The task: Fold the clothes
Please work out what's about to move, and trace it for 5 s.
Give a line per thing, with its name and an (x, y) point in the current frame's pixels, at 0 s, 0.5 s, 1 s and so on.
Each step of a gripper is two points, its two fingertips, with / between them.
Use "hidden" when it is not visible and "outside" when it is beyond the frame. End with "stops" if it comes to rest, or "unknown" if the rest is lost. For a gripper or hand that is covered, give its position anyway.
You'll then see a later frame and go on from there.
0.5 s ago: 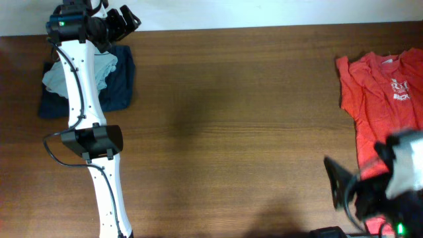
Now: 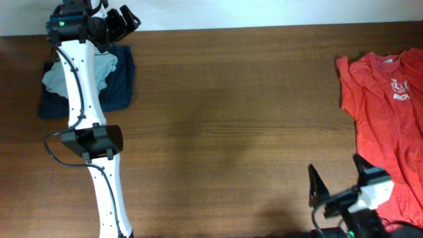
robot's left gripper: (117, 40)/(140, 23) (117, 40)/(140, 23) (117, 40)/(140, 23) (117, 40)/(140, 23) (117, 40)/(140, 23) (117, 40)/(140, 23) (117, 44)/(139, 26) (93, 39)/(122, 18) (113, 139)/(142, 118) (118, 152)/(144, 136) (119, 167)/(144, 154)
robot's right gripper: (311, 164)/(353, 154) (297, 144)/(334, 135) (290, 144)/(325, 137) (289, 147)/(322, 141) stops

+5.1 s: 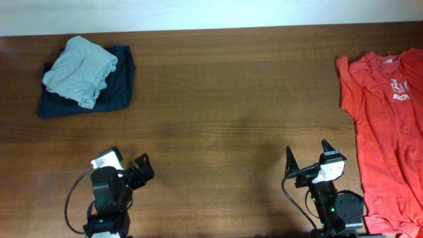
robot's left gripper: (119, 169)/(145, 156) (118, 169)/(145, 159) (113, 159)/(146, 157) (113, 155)/(147, 154) (112, 151)/(148, 152) stops

